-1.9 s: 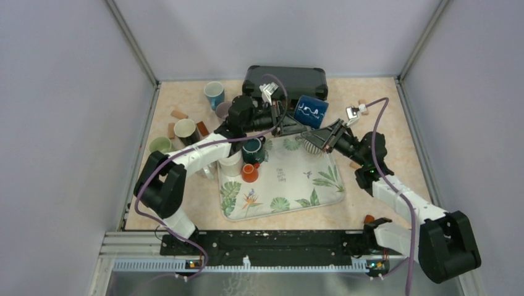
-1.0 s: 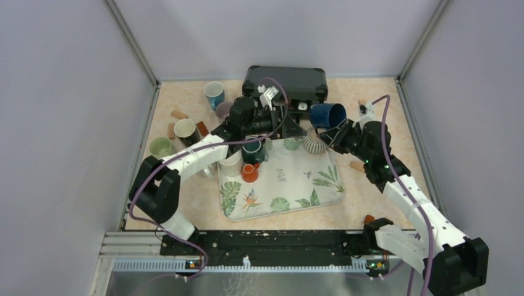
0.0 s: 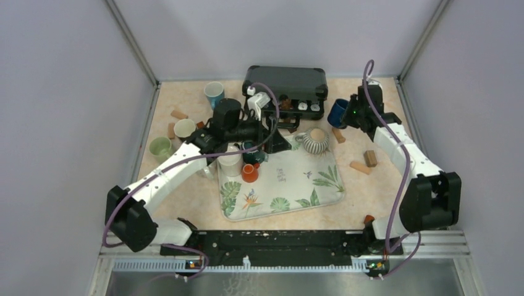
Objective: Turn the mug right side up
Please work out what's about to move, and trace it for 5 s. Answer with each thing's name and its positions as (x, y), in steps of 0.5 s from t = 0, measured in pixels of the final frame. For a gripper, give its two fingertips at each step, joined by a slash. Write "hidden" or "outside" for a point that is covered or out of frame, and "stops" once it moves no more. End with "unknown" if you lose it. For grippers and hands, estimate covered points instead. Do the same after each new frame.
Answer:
dark blue mug: (341, 113) (345, 105) (345, 103) (349, 104) (350, 106) hidden hidden hidden hidden hidden (350, 106)
robot's left gripper: (277, 140)/(291, 146) (274, 144)/(287, 152) (270, 145)/(284, 153) (269, 147)/(283, 154) (269, 147)/(283, 155) (269, 148)/(284, 155) (269, 149)/(284, 155) (269, 149)/(284, 155) (268, 147)/(283, 154) stops
robot's right gripper: (342, 117)/(345, 118) (346, 106)/(348, 106) (343, 107)/(345, 107) (347, 108)/(349, 108) (346, 111)/(349, 111) (347, 114)/(350, 114) (334, 112)/(356, 115) (333, 113)/(354, 118) (326, 114)/(348, 119) (309, 125)/(331, 126) (297, 129)/(318, 127)

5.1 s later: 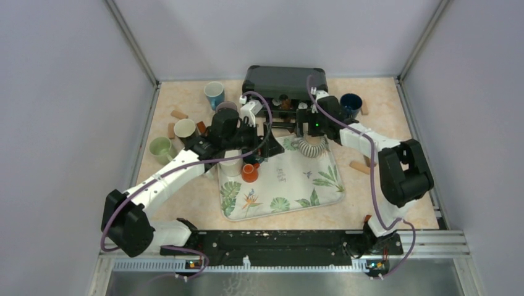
grey ribbed mug: (311, 145) (308, 152) stops
robot's left gripper: (267, 145)/(283, 149) (272, 149)/(287, 151) (276, 150)/(291, 150) (279, 154)/(295, 153) (276, 156)/(294, 152) (275, 155)/(294, 151) (277, 157)/(295, 153) (276, 157)/(294, 153) (274, 156)/(294, 150) (279, 155)/(298, 146) (281, 155)/(299, 145)
robot's right gripper: (295, 132)/(315, 129) (296, 144)/(316, 142) (297, 149)/(317, 148) (298, 149)/(319, 150) (301, 147)/(322, 149) (301, 149)/(322, 150) (300, 149)/(321, 150) (301, 148)/(321, 149) (301, 148)/(322, 149) (303, 147)/(325, 148) (309, 138)/(329, 142)

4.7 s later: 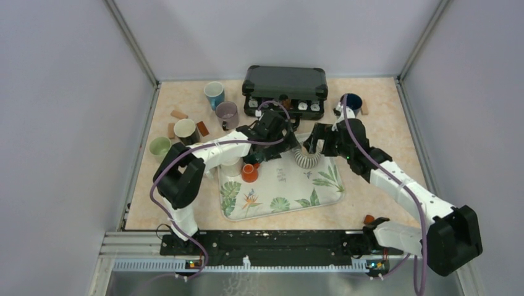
grey ribbed mug: (306, 155) (306, 156) (303, 160) (299, 163) (298, 167) (294, 166) (288, 162) (281, 158) (277, 155) (270, 155) (262, 155)
dark teal mug: (253, 150) (253, 150) (253, 150) (253, 150) (253, 150) (253, 150) (253, 150) (253, 151) (252, 152) (247, 153) (240, 153)
robot's left gripper: (281, 156)/(299, 147) (279, 153)/(298, 144) (276, 151)/(295, 142) (280, 137)/(300, 131) (283, 148)/(299, 147) (291, 152)/(297, 152) (293, 148)/(296, 148) (289, 141)/(291, 141) (282, 143)/(284, 144) (274, 144)/(276, 144) (266, 142)/(269, 143)
robot's right gripper: (305, 143)/(326, 144) (304, 135)/(323, 139) (293, 147)/(312, 149) (302, 156)/(322, 159) (316, 145)/(338, 148) (315, 146)/(336, 149) (310, 147)/(330, 151) (305, 146)/(322, 149) (300, 147)/(318, 148) (295, 151)/(314, 152) (291, 153)/(310, 153)

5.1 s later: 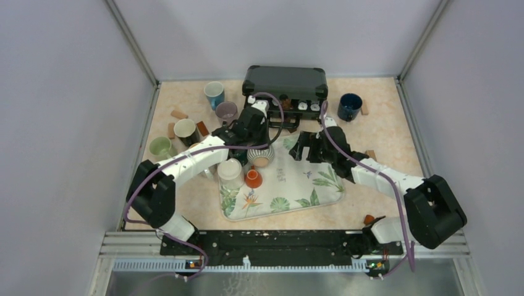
grey ribbed mug: (260, 155) (268, 155) (274, 162) (272, 164) (271, 161) (274, 158) (275, 156) (275, 156) (275, 155) (273, 154) (269, 154)
robot's left gripper: (266, 142)/(269, 143) (272, 143)/(274, 143) (281, 146)/(282, 146) (279, 148)/(280, 148) (278, 145)/(279, 145) (274, 143)/(284, 139) (267, 141)/(276, 137) (270, 141)/(276, 136) stops
robot's right gripper: (290, 152)/(309, 153) (290, 149)/(309, 150) (280, 150)/(300, 146) (271, 154)/(287, 147) (275, 149)/(277, 148) (277, 147)/(278, 147) (277, 147)/(278, 147) (277, 147)/(278, 146) (277, 147)/(278, 146) (274, 146)/(281, 142) (269, 142)/(279, 136)

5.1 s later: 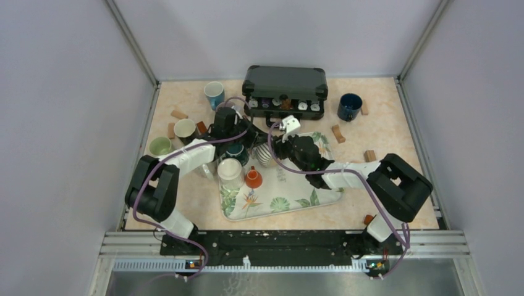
grey ribbed mug: (268, 155) (271, 153) (277, 150) (283, 151) stops
robot's left gripper: (272, 138)/(272, 138) (270, 138)/(276, 131) (265, 140)/(274, 130) (266, 140)/(272, 131) (266, 150)/(272, 142) (269, 152)/(275, 144) (270, 152)/(277, 142) (271, 153)/(276, 145) (276, 149)/(277, 147) stops
robot's right gripper: (268, 142)/(277, 137) (272, 140)/(274, 139) (279, 139)/(281, 139) (277, 146)/(278, 144) (277, 145)/(279, 144) (279, 147)/(280, 146) (278, 149)/(279, 147) (277, 150)/(278, 148) (276, 150)/(278, 149) (274, 154)/(282, 146) (279, 161)/(299, 146)

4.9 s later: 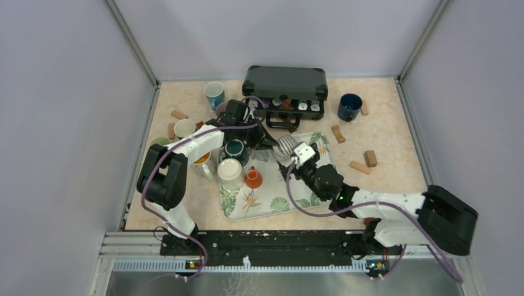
grey ribbed mug: (286, 149) (288, 149) (293, 153) (307, 144) (332, 141) (348, 148) (352, 150) stops
robot's left gripper: (277, 146)/(278, 145) (282, 150)/(284, 150) (285, 157)/(287, 157) (295, 147)/(297, 148) (324, 146)/(326, 147) (340, 153)/(341, 154) (342, 153)/(344, 154) (345, 148)/(347, 149) (342, 146)/(346, 150) (338, 145)/(346, 152) (321, 142)/(336, 152)
robot's right gripper: (277, 160)/(297, 145) (290, 136)/(313, 133) (298, 129)/(321, 132) (325, 105)/(347, 113) (367, 93)/(386, 104) (366, 95)/(385, 107) (367, 98)/(386, 109) (365, 101)/(384, 110) (359, 105)/(379, 113) (359, 107)/(379, 115) (353, 108)/(373, 116)

